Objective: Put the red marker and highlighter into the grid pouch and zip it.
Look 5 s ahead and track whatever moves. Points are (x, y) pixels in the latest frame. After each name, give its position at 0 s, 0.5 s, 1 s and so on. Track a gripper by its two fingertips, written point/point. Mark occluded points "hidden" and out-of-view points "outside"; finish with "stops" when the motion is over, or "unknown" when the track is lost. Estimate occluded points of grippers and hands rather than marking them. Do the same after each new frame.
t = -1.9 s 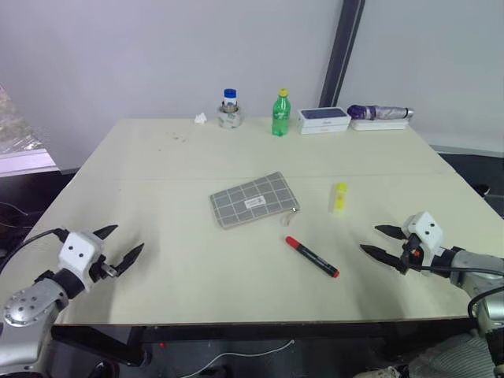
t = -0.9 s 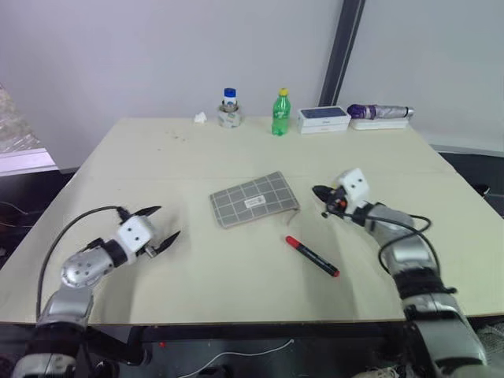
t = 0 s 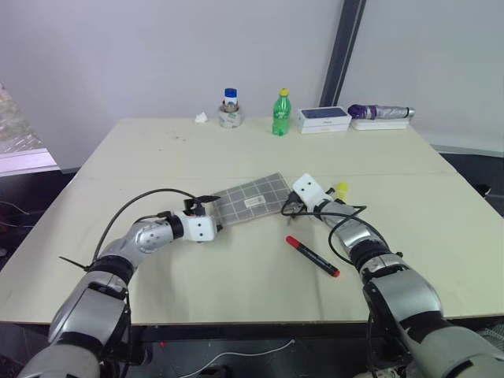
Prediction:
gray grid pouch: (254, 200) (251, 200) (245, 199) (241, 198) (238, 197) (248, 195) (256, 198) (255, 200) (248, 201) (241, 203) (240, 203)
red-capped black marker: (313, 257) (313, 257) (313, 257) (311, 258) (309, 259) (303, 267) stops
left gripper: (221, 197)/(223, 226) (223, 205)/(224, 221) (222, 212)/(221, 217) (220, 211)/(220, 217) (218, 211)/(219, 216) (226, 203)/(226, 208) (231, 203)/(232, 209) (230, 206)/(230, 211) (224, 208)/(224, 213) (217, 213)/(218, 218) (217, 214)/(217, 220)
right gripper: (287, 204)/(291, 200) (288, 191)/(303, 180) (292, 191)/(316, 175) (285, 198)/(298, 188) (277, 205)/(281, 202) (239, 216)/(243, 214) (226, 222)/(229, 219) (226, 225)/(230, 217) (241, 237)/(250, 212) (276, 230)/(296, 209) (313, 212)/(336, 206)

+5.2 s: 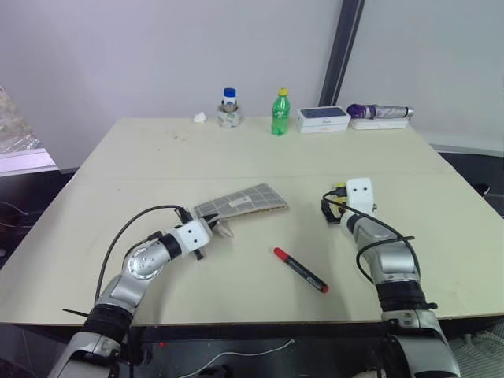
gray grid pouch: (241, 202) (244, 202) (248, 202) (253, 201) (254, 198) (253, 213) (250, 208) (248, 205) (252, 206) (255, 207) (258, 212)
red-capped black marker: (302, 270) (302, 270) (302, 270) (302, 270) (302, 270) (302, 270) (304, 271) (306, 271) (298, 254) (290, 236) (272, 227)
yellow highlighter: (339, 198) (322, 208) (301, 220) (289, 222) (276, 214) (260, 221) hidden hidden hidden hidden hidden
left gripper: (218, 213)/(218, 219) (221, 212)/(220, 217) (223, 211)/(222, 216) (228, 212)/(228, 218) (232, 214)/(232, 220) (234, 215)/(232, 221) (226, 210)/(225, 216) (220, 209)/(220, 215) (225, 211)/(225, 217) (230, 213)/(230, 218) (236, 220)/(235, 226)
right gripper: (324, 205)/(346, 205) (317, 220)/(332, 215) (306, 233)/(315, 222) (292, 232)/(298, 219) (271, 220)/(276, 207) (254, 230)/(261, 209) (281, 262)/(294, 232) (309, 291)/(324, 262) (296, 265)/(307, 245) (284, 238)/(291, 227) (264, 229)/(269, 222)

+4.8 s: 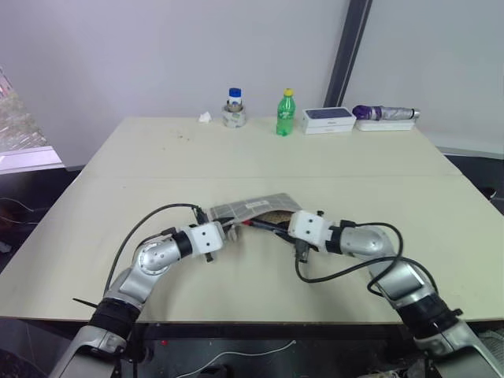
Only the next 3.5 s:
gray grid pouch: (257, 209) (259, 215) (265, 216) (272, 213) (274, 213) (270, 213) (264, 217) (261, 221)
red-capped black marker: (279, 230) (262, 223) hidden hidden hidden hidden hidden hidden
left gripper: (235, 217)/(234, 224) (239, 223)/(238, 229) (239, 224)/(239, 230) (249, 219)/(248, 226) (250, 214)/(250, 221) (246, 214)/(245, 221) (229, 224)/(230, 233) (202, 224)/(216, 241)
right gripper: (272, 230)/(277, 223) (251, 228)/(256, 221) (269, 232)/(277, 200) (241, 269)/(254, 247) (235, 245)/(249, 225) (256, 227)/(260, 223) (310, 239)/(315, 232) (317, 264)/(327, 244)

